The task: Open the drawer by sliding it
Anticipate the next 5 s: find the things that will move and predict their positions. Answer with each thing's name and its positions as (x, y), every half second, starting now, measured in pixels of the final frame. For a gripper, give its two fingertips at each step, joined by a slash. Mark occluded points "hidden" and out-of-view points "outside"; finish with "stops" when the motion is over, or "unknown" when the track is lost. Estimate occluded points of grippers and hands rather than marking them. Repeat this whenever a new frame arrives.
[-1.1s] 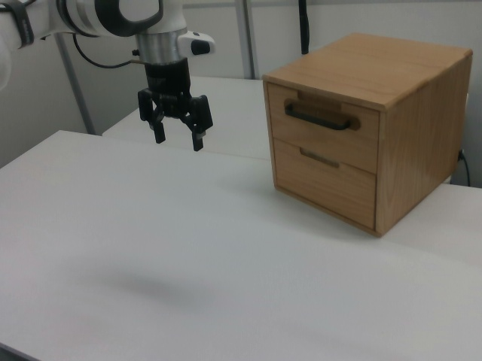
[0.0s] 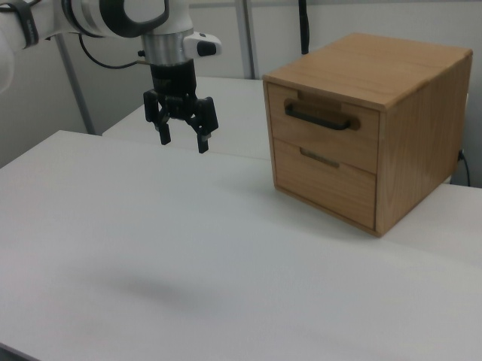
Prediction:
gripper: (204, 152)/(169, 144) (203, 151)/(168, 144) (203, 151)/(168, 144) (204, 152)/(169, 144) (216, 144)/(185, 133) (223, 141)/(198, 122) (239, 122)/(236, 90) (260, 122)/(271, 86) (270, 116)/(283, 80) (277, 104)/(285, 67) (293, 117)/(302, 83)

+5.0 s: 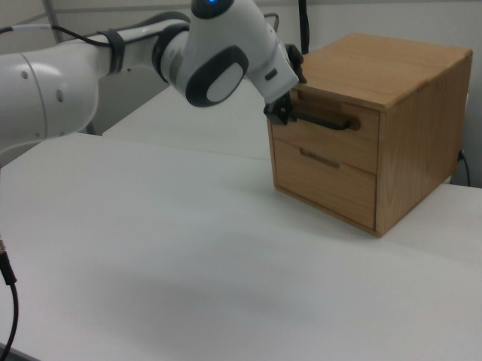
wooden drawer with black handle: (322, 128) (322, 128) (322, 128) (322, 128) (321, 130) (316, 138) (310, 146) (304, 153) (298, 159) (293, 164) (291, 165)
gripper: (293, 120)/(302, 86) (298, 130)/(306, 102) (309, 134)/(316, 110) (316, 127)/(318, 119) (315, 128)/(317, 120) (305, 136)/(306, 128) (285, 153)/(286, 145) (271, 170)/(272, 162) (262, 178)/(263, 170) (245, 190)/(246, 176) (231, 195)/(223, 160)

